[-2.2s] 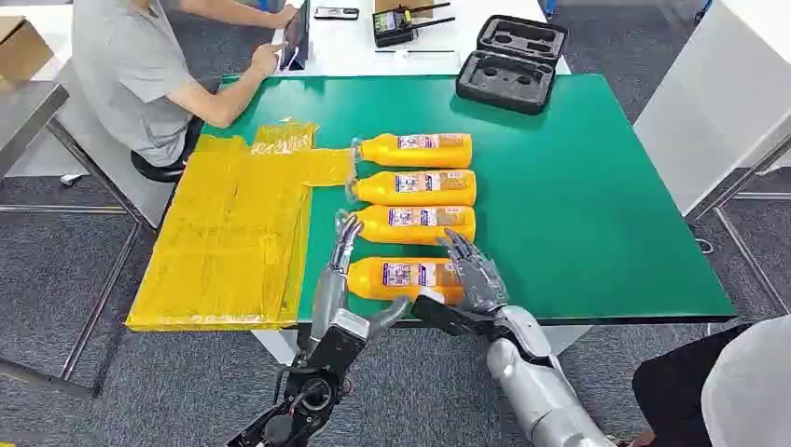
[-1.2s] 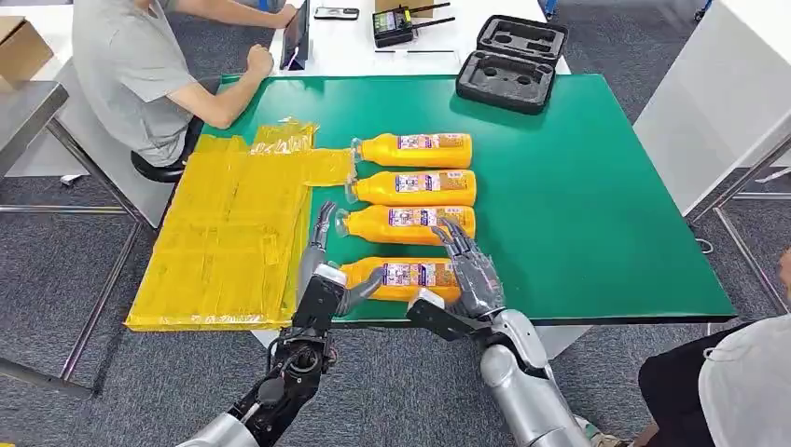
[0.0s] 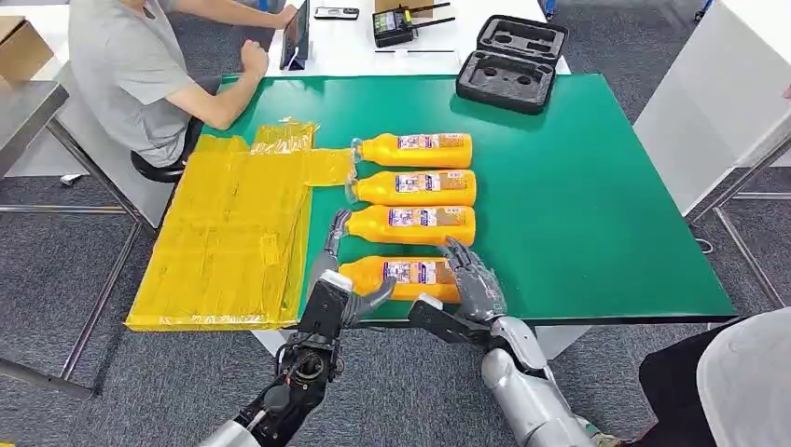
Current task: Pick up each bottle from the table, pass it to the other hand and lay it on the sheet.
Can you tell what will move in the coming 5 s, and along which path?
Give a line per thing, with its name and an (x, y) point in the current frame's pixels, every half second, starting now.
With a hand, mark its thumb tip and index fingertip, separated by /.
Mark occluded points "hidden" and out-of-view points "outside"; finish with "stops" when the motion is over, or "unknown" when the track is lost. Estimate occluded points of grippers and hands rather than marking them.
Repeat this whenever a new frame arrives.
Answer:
orange detergent bottle: (399, 279) (399, 278) (399, 276) (396, 272) (396, 267) (408, 237) (412, 215) (395, 223) (390, 228) (384, 235) (374, 241)
left robot hand: (394, 279)/(347, 211) (394, 280)/(347, 211) (393, 282)/(346, 211) (391, 281)/(343, 212) (382, 274)/(332, 212) (366, 263)/(312, 211) (361, 261)/(308, 212) (383, 275)/(340, 221) (380, 267)/(339, 227) (379, 264)/(340, 231) (384, 267)/(347, 234)
right robot hand: (426, 304)/(440, 245) (426, 304)/(441, 245) (426, 303)/(440, 248) (428, 300)/(435, 256) (433, 297)/(437, 254) (439, 278)/(455, 234) (440, 264)/(464, 219) (426, 273)/(448, 223) (422, 277)/(442, 227) (418, 283)/(436, 233) (411, 287)/(427, 236)
operator's right hand: outside outside (784, 81)/(773, 100) (782, 77)/(770, 97) (784, 69)/(776, 90) outside outside outside outside (782, 119)/(774, 137) (776, 114)/(766, 135)

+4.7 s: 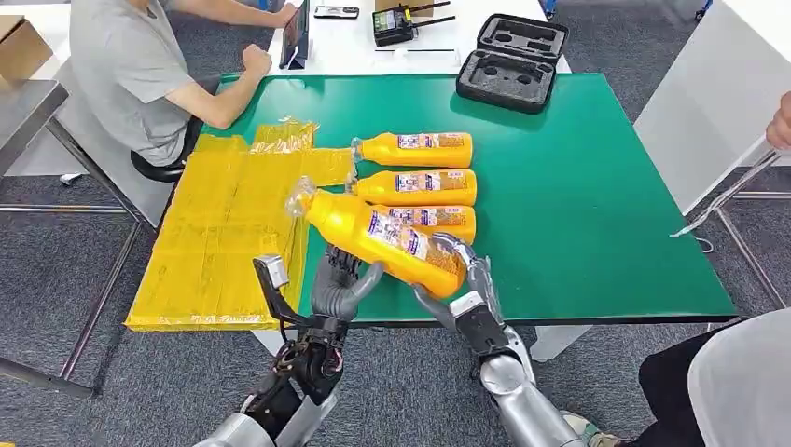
orange detergent bottle: (379, 238) (370, 242) (366, 243) (367, 245) (363, 240) (356, 230) (350, 221) (329, 208) (311, 206) (303, 215) (294, 213)
left robot hand: (379, 264)/(342, 232) (387, 269)/(350, 235) (383, 265)/(350, 228) (383, 269)/(351, 228) (375, 266)/(347, 218) (362, 259)/(340, 202) (349, 252)/(334, 186) (324, 239)/(314, 176) (307, 235)/(302, 179) (302, 239)/(303, 189) (295, 235)/(298, 188)
right robot hand: (415, 286)/(433, 236) (408, 288)/(423, 236) (403, 288)/(419, 240) (399, 293)/(430, 223) (396, 298)/(433, 219) (394, 302)/(432, 224) stops
operator's left hand: outside outside outside outside outside outside outside outside outside (778, 307)/(759, 318) (783, 327)/(767, 337)

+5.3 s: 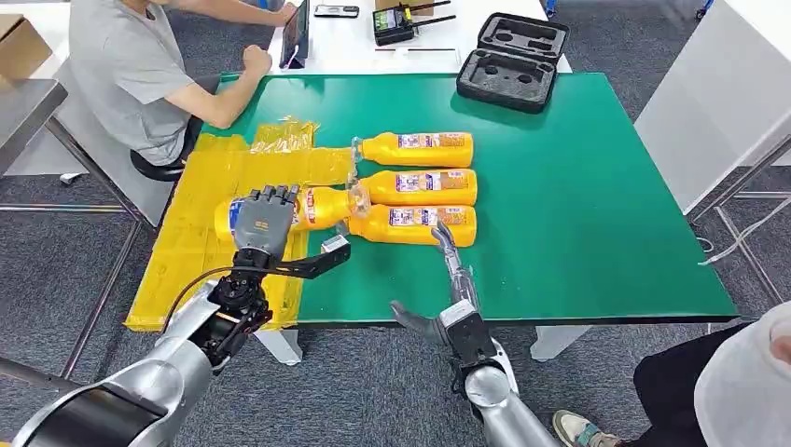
orange detergent bottle: (288, 212) (284, 210) (273, 212) (258, 215) (258, 215) (260, 218) (265, 226) (267, 232) (265, 230) (268, 226) (258, 172)
left robot hand: (290, 232)/(295, 186) (288, 230)/(294, 185) (278, 232)/(284, 186) (264, 234)/(269, 188) (264, 234)/(269, 189) (266, 236)/(269, 188) (272, 238)/(266, 181) (278, 238)/(269, 175) (300, 235)/(292, 157) (309, 221)/(292, 149) (343, 245)/(305, 170)
right robot hand: (392, 303)/(434, 227) (395, 304)/(437, 229) (398, 305)/(442, 232) (398, 305)/(442, 235) (395, 306)/(440, 235) (393, 307)/(438, 235) (394, 308)/(438, 237) (396, 309)/(441, 239) (407, 311)/(452, 245) (409, 310)/(457, 246) (430, 301)/(489, 241)
seated person's left-side hand: (265, 53)/(257, 47) (265, 53)/(257, 47) (265, 53)/(257, 47) (265, 52)/(257, 46) (265, 52)/(257, 46) (265, 52)/(257, 46) (265, 51)/(257, 45) (265, 49)/(256, 42) (267, 40)/(258, 32) (231, 198)/(219, 227) (276, 190)/(264, 218)
operator's left hand: (786, 340)/(771, 348) (767, 369)/(744, 383) (766, 407)/(742, 423) (770, 400)/(746, 414) (750, 389)/(721, 406) (730, 385)/(698, 405) (738, 366)/(710, 383) (787, 349)/(771, 358) outside outside outside

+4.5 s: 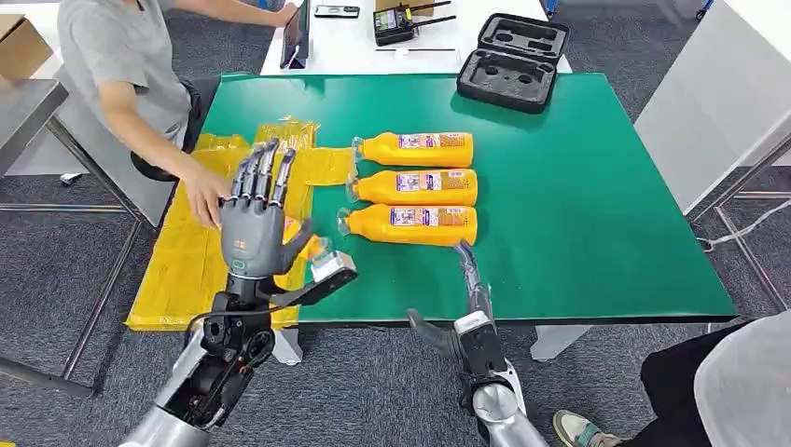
orange detergent bottle: (268, 226) (258, 172) (250, 128) stops
orange detergent bottle: (412, 225) (412, 225) (412, 229) (412, 250) (413, 272) stops
left robot hand: (309, 221)/(292, 149) (343, 245)/(305, 170) (373, 267)/(319, 189) (389, 280)/(336, 201) (405, 293)/(353, 214) (413, 296)/(361, 214) (420, 298)/(368, 214) (428, 301)/(376, 214) (430, 303)/(379, 214) (433, 304)/(382, 215) (435, 305)/(386, 216)
right robot hand: (409, 310)/(457, 246) (430, 301)/(489, 241) (446, 296)/(510, 239) (441, 307)/(486, 247) (436, 317)/(463, 254) (440, 313)/(466, 249) (444, 308)/(468, 244) (447, 304)/(470, 240) (446, 303)/(465, 241) (444, 303)/(461, 242) (442, 300)/(459, 240)
seated person's left-side hand: (231, 198)/(219, 227) (276, 190)/(264, 218) (311, 177)/(302, 200) (310, 142)/(310, 153) (309, 107)/(318, 105) (284, 92)/(287, 88) (260, 77)/(257, 71) (235, 62)/(226, 54) stops

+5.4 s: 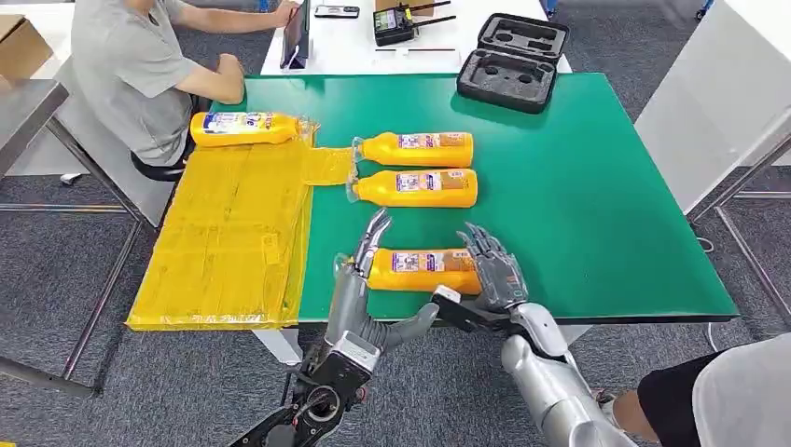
orange detergent bottle: (413, 270) (413, 272) (413, 270) (413, 268) (409, 261) (399, 252) (387, 249) (375, 246) (364, 242) (356, 237) (353, 242)
left robot hand: (436, 306)/(389, 217) (439, 314)/(395, 225) (439, 316)/(400, 226) (441, 314)/(401, 224) (439, 309)/(400, 222) (429, 304)/(388, 225) (414, 298)/(369, 233) (398, 292)/(350, 240) (388, 286)/(337, 242) (383, 278)/(334, 237) (383, 277)/(342, 235)
right robot hand: (442, 294)/(459, 232) (439, 291)/(451, 235) (442, 291)/(451, 241) (446, 289)/(452, 242) (448, 284)/(450, 240) (444, 281)/(444, 233) (431, 284)/(437, 232) (419, 288)/(430, 230) (408, 289)/(423, 229) (400, 286)/(415, 226) (398, 290)/(411, 227)
operator's right hand: outside (787, 86)/(779, 105) (783, 84)/(773, 108) (783, 78)/(776, 102) (781, 72)/(775, 95) outside outside outside outside outside outside

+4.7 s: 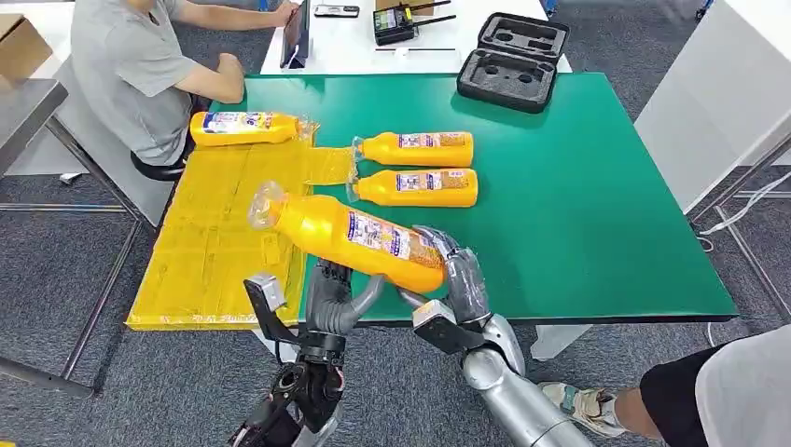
orange detergent bottle: (353, 240) (352, 243) (352, 242) (350, 242) (345, 242) (341, 240) (307, 218) (326, 222) (338, 221) (327, 213) (315, 211)
left robot hand: (381, 275)/(337, 236) (384, 278)/(345, 235) (387, 275)/(345, 228) (382, 270)/(342, 222) (374, 272)/(336, 220) (374, 270)/(334, 219) (345, 246)/(291, 208) (338, 250)/(305, 196) (329, 247)/(321, 186) (316, 238)/(316, 184) (307, 235)/(311, 186)
right robot hand: (399, 289)/(413, 226) (398, 290)/(410, 228) (397, 291)/(410, 230) (392, 291)/(407, 231) (387, 291)/(410, 221) (383, 299)/(414, 216) (388, 308)/(418, 228) (395, 310)/(427, 231) (399, 307)/(436, 229) stops

